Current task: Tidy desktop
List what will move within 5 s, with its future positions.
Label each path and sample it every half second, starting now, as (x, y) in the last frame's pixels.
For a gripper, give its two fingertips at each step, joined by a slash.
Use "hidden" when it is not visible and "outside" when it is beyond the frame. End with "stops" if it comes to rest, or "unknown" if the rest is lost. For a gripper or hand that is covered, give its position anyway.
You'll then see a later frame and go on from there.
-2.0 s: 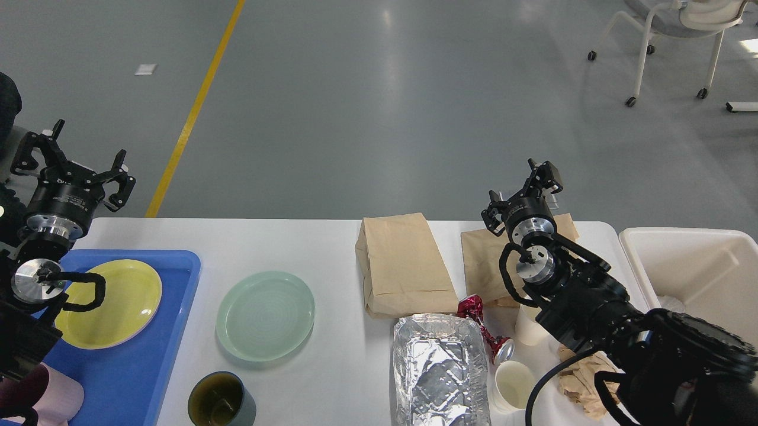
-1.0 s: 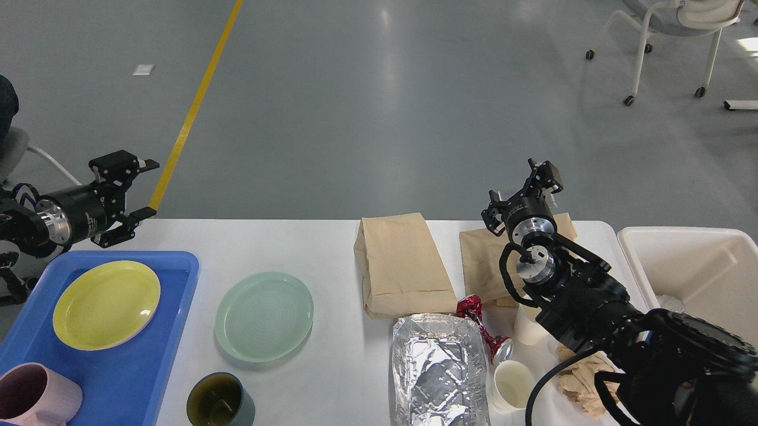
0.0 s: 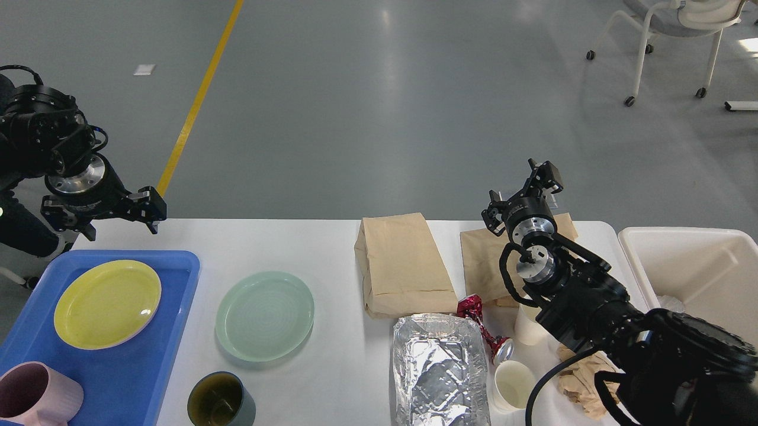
dark teal mug: (221, 402) (221, 402) (221, 402) (221, 402) (226, 405) (229, 405) (237, 380) (234, 352) (176, 348) (116, 356) (90, 378)
robot's left gripper: (154, 225)/(98, 229) (216, 300)/(163, 300) (226, 358)/(173, 356) (223, 387)/(172, 386) (227, 398)/(199, 398) (211, 404)/(205, 404) (209, 381)/(209, 381) (204, 353)/(204, 353) (125, 330)/(125, 330) (78, 373)/(78, 373) (50, 401)/(50, 401)

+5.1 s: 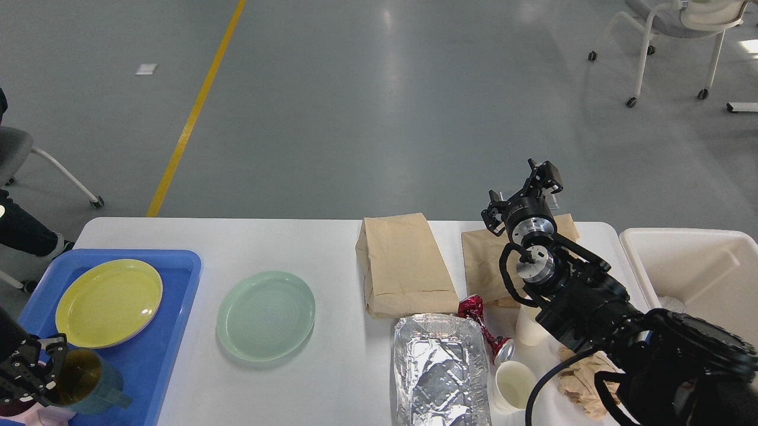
dark teal mug: (86, 381) (94, 385) (102, 392) stops
robot's left gripper: (49, 400)/(49, 400) (68, 404)/(66, 405) (94, 398)/(57, 418) (82, 360)/(17, 386) (120, 256)/(60, 273) (180, 228)/(122, 232) (198, 302)/(145, 308) (221, 293)/(174, 301) (227, 297)/(183, 307) (241, 310)/(200, 320) (221, 325)/(204, 329)

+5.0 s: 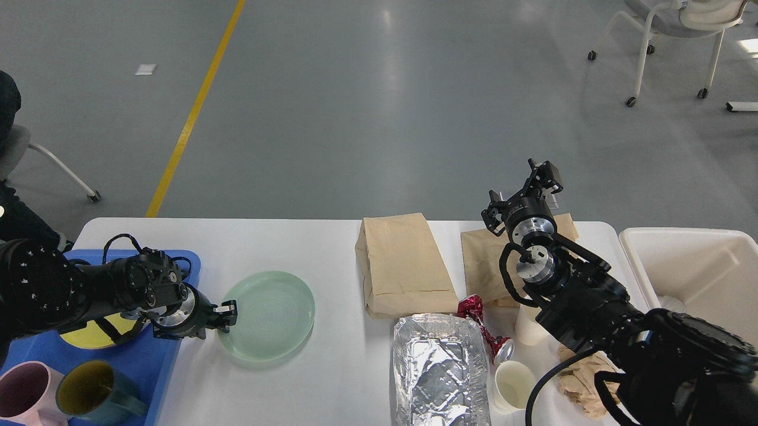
pale green plate: (265, 316) (259, 324) (251, 326) (223, 284) (184, 217) (148, 229) (113, 264) (108, 282) (112, 286) (109, 293) (108, 301)
robot's left gripper: (220, 326)/(205, 330) (211, 341)/(211, 341) (211, 345)/(211, 345) (169, 308)/(169, 308) (117, 208)/(117, 208) (89, 260)/(89, 260) (58, 295)/(58, 295) (56, 315)/(56, 315) (62, 320)/(62, 320) (61, 325)/(57, 328) (54, 314)/(37, 328)

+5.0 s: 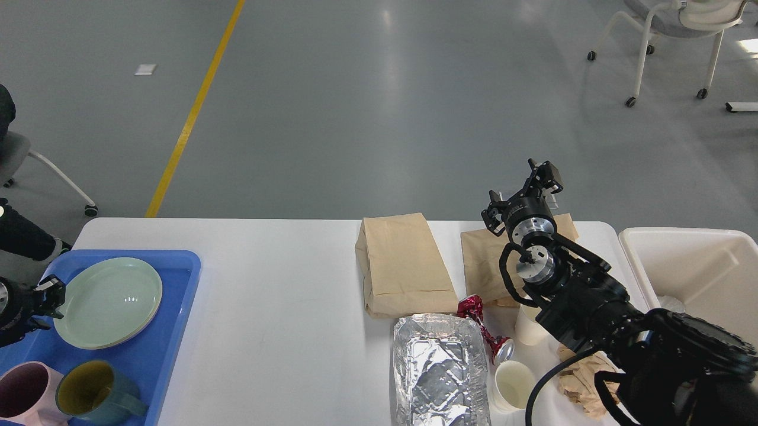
robot's left gripper: (53, 313)/(36, 328) (59, 254)/(17, 290) outside (29, 69)/(1, 117) (125, 43)/(142, 97) (153, 71)/(186, 116) (115, 60)/(153, 104) (113, 81)/(154, 121) (159, 152)/(192, 187) (162, 164)/(194, 199) (160, 162)/(193, 196)

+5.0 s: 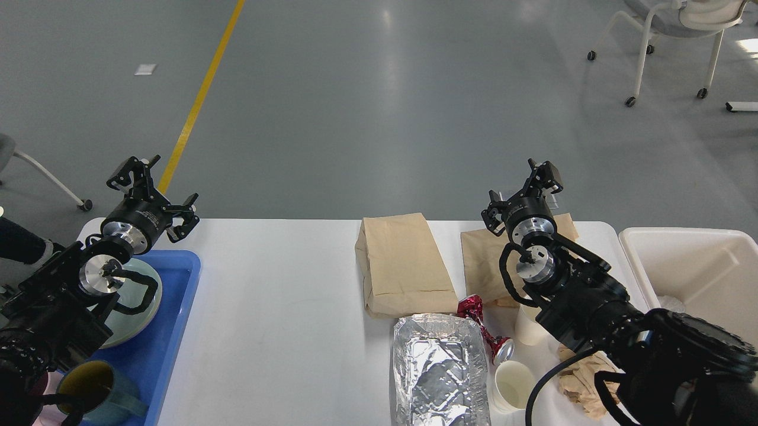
robot's right gripper: (531, 160)/(496, 189) (531, 160)/(496, 189) (531, 160)/(496, 189) (572, 138)/(534, 168) (605, 114)/(564, 145) (651, 141)/(608, 171) (608, 141)/(592, 181) (563, 150)/(591, 181) (527, 165)/(566, 192) (554, 225)/(607, 228) (555, 212)/(615, 216)

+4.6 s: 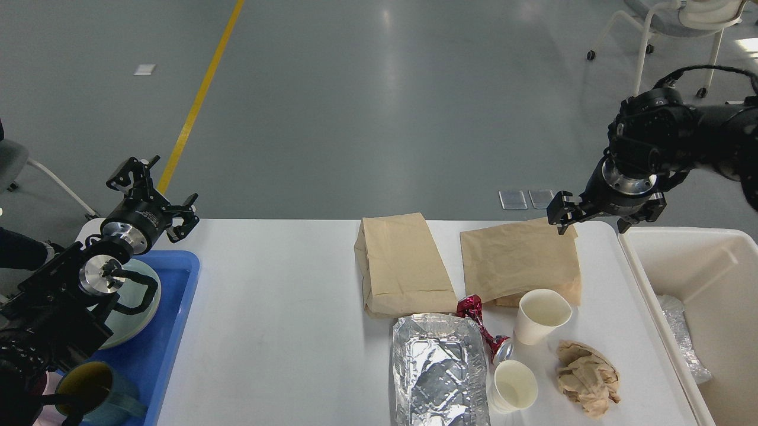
white paper cup: (542, 317) (542, 317) (542, 317) (542, 317) (546, 321) (563, 293) (609, 205) (687, 148) (746, 252) (693, 330) (682, 348)
robot's right gripper: (562, 228)/(617, 226) (562, 216)/(622, 220) (551, 292)/(604, 302) (553, 316)/(588, 323) (572, 329)/(572, 329) (585, 293)/(585, 293) (618, 161)/(618, 161) (719, 157)/(719, 157) outside (735, 262)/outside (594, 136)/(647, 155)

